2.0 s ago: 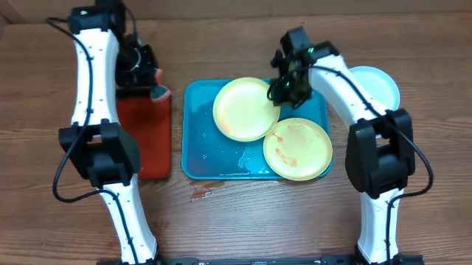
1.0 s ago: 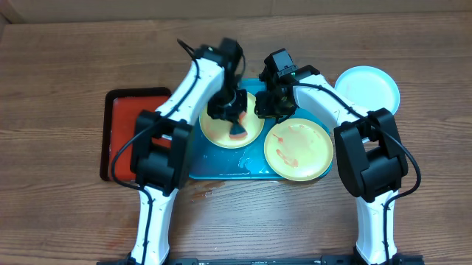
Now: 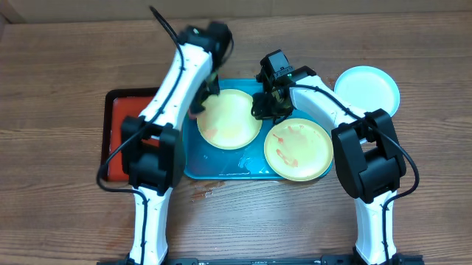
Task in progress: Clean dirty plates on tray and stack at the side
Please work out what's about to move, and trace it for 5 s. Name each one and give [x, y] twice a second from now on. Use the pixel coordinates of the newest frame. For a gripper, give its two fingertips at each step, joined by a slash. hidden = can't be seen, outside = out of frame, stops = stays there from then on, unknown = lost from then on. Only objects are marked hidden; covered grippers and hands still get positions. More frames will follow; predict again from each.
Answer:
yellow plate: [229, 119] [233, 94] [239, 81] [247, 86] [304, 79] [350, 81] [367, 94] stops
yellow plate: [298, 149] [298, 149] [298, 149] [298, 149] [298, 149] [298, 149] [298, 149] [298, 149] [298, 149] [267, 131] [255, 123]
red and dark green sponge: [198, 105] [162, 108] [141, 110] stops
robot's left gripper: [190, 97]/[190, 97] [133, 92]/[133, 92] [137, 110]/[137, 109] stops
robot's right gripper: [263, 115]/[263, 115] [263, 92]/[263, 92] [251, 71]/[251, 71] [250, 83]/[250, 83] [340, 68]/[340, 68] [405, 95]/[406, 95] [370, 91]/[382, 99] [302, 118]/[319, 113] [313, 126]/[323, 122] [298, 113]/[299, 113] [286, 119]/[299, 117]

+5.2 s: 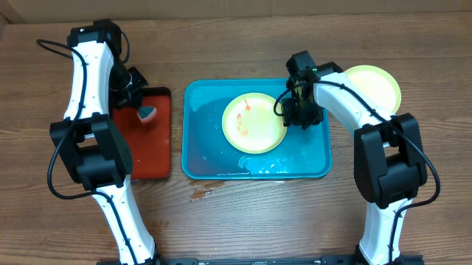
yellow plate: [254, 123] [253, 123] [245, 116] [243, 115] [243, 117] [243, 118] [243, 118] [243, 118] [243, 118] [239, 123] [234, 125]
red and dark green sponge: [143, 109] [143, 109] [145, 111] [145, 117] [144, 124] [142, 129] [140, 129] [141, 131] [139, 131] [137, 127] [142, 119]
robot's left gripper: [139, 107]/[139, 107] [139, 107]/[139, 107] [141, 110]/[142, 110] [140, 126]/[140, 126] [139, 132]/[139, 132] [131, 125]/[137, 122] [128, 131]/[143, 123] [137, 134]/[145, 130] [138, 131]/[138, 131] [136, 125]/[137, 125] [127, 99]/[127, 99]
robot's right gripper: [287, 123]/[303, 122] [278, 128]/[287, 129] [277, 117]/[277, 117] [276, 115]/[276, 115] [276, 115]/[276, 115] [276, 115]/[276, 115] [276, 115]/[276, 115] [276, 115]/[276, 115] [276, 116]/[276, 116] [273, 118]/[273, 118] [263, 122]/[263, 122]

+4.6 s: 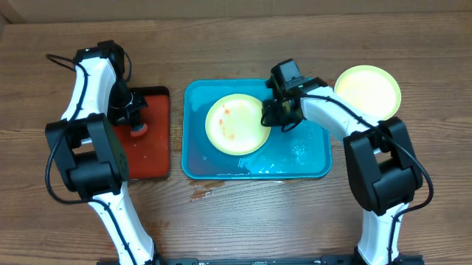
yellow plate: [237, 124] [233, 125] [229, 125] stops
red and dark green sponge: [137, 126] [143, 118] [157, 110] [201, 109] [229, 119] [232, 117] [240, 122] [240, 122] [231, 125] [221, 125] [215, 119]
robot's left gripper: [135, 124]/[135, 124] [132, 99]/[132, 99] [153, 108]/[153, 108] [212, 106]/[212, 106] [227, 115]/[228, 115] [234, 113]/[234, 113] [229, 117]/[238, 115] [231, 115]/[240, 112] [236, 117]/[236, 117] [202, 123]/[202, 123] [227, 105]/[228, 105]

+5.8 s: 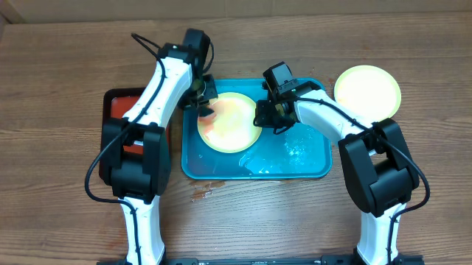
yellow plate: [229, 122] [230, 121] [231, 119] [231, 119] [231, 119] [231, 120] [232, 120] [232, 120] [234, 123] [235, 112] [240, 100]
red and dark green sponge: [206, 110] [202, 111] [198, 111] [208, 115] [219, 122] [203, 117] [179, 110] [141, 127] stops
robot's left gripper: [205, 104]/[205, 104] [235, 132]/[236, 132] [204, 130]/[204, 130] [203, 100]/[203, 100] [220, 123]/[220, 123] [200, 110]/[200, 110] [152, 100]/[152, 100] [136, 125]/[136, 125] [129, 128]/[139, 121] [119, 115]/[147, 96] [119, 116]/[148, 96]
robot's right gripper: [263, 120]/[265, 121] [264, 120]/[266, 120] [262, 121]/[264, 121] [264, 120]/[266, 120] [264, 120]/[266, 120] [264, 120]/[266, 120] [265, 120]/[267, 120] [265, 119]/[267, 119] [267, 121]/[267, 121] [268, 100]/[268, 100] [257, 83]/[257, 83]

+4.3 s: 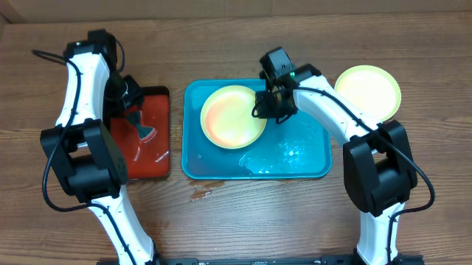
yellow plate: [234, 116] [238, 104] [237, 98] [232, 99] [253, 93] [333, 78] [372, 78] [370, 89] [367, 93] stops
robot's left gripper: [127, 116]/[140, 108] [119, 116]/[148, 96] stops
robot's right gripper: [267, 112]/[267, 112] [266, 85]/[266, 85] [250, 75]/[250, 75] [240, 83]/[240, 83] [276, 71]/[276, 71] [379, 71]/[379, 71] [409, 87]/[409, 87] [389, 87]/[417, 104] [387, 83]/[414, 102] [350, 142]/[383, 151] [349, 147]/[381, 156]

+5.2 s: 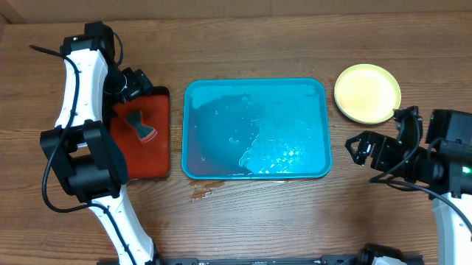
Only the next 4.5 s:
robot's left gripper: [119, 115]/[148, 96] [120, 115]/[148, 96] [120, 115]/[148, 96] [120, 115]/[148, 96] [120, 115]/[148, 96] [120, 115]/[148, 96] [120, 115]/[148, 96] [120, 118]/[149, 99] [124, 86]/[161, 75] [132, 137]/[169, 131]
robot's right gripper: [347, 145]/[380, 153] [314, 157]/[348, 138] [319, 159]/[355, 139] [334, 153]/[372, 142] [345, 148]/[382, 147] stops

